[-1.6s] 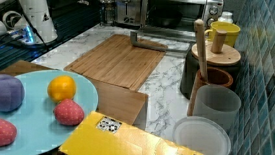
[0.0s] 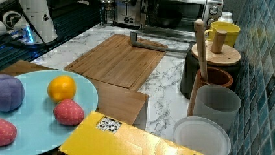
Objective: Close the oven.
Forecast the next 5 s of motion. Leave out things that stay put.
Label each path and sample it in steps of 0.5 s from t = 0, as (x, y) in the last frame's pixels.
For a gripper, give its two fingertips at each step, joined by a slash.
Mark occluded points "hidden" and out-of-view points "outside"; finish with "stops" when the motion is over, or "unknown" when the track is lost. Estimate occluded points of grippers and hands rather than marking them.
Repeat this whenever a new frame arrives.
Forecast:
toaster oven door: (165, 39) (165, 39) (165, 39) (165, 39) (165, 39) (165, 39) (165, 39) (166, 32) (167, 26) (169, 21) (171, 15)
robot gripper: (150, 20)/(155, 21) (152, 30)/(158, 31) (153, 38)/(159, 39) (153, 41)/(158, 42) (153, 44)/(157, 45) (154, 46)/(159, 48) (155, 49)/(160, 50) (156, 39)/(160, 40) (156, 33)/(160, 34) outside outside

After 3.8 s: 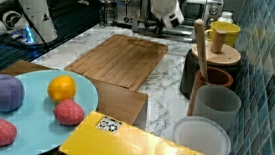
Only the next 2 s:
toaster oven door: (166, 28) (168, 23) (170, 18) (172, 13) (172, 13)

